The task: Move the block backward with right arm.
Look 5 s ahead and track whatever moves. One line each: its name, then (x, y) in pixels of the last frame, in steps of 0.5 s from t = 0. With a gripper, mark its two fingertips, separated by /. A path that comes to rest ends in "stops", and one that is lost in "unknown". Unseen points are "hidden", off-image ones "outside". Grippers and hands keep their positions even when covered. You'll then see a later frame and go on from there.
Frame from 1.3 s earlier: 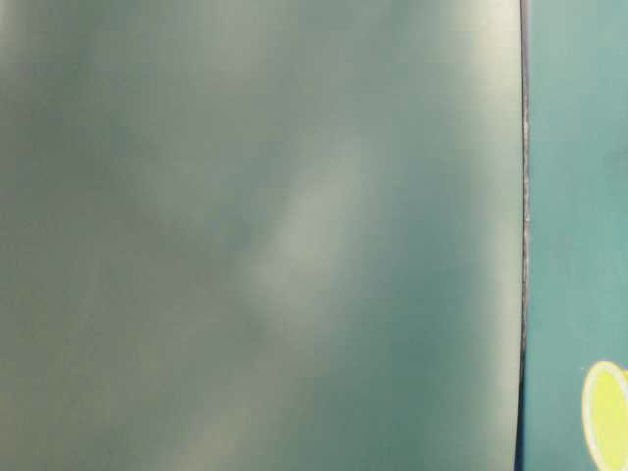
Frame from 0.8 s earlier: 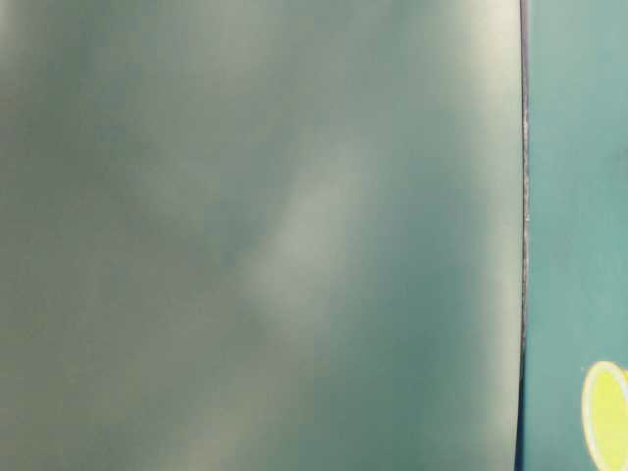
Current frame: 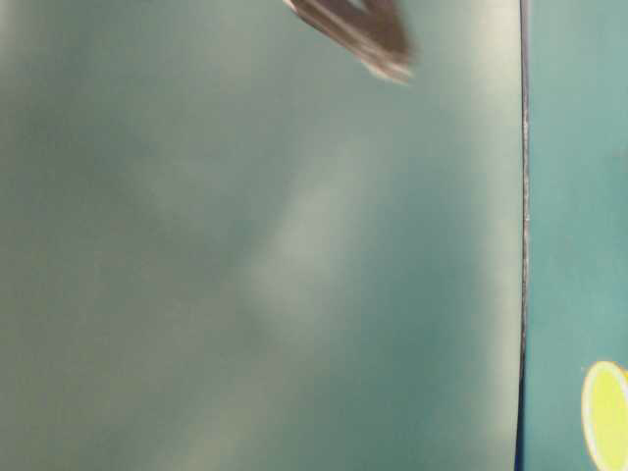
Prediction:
orange block: hidden hidden hidden hidden hidden (430, 124) (381, 136) (360, 139) stops
black and white gripper: (412, 72)/(400, 80) (597, 113)/(576, 125) outside outside outside (438, 126)/(427, 129) (386, 140)/(379, 131) (364, 147)/(358, 130) stops

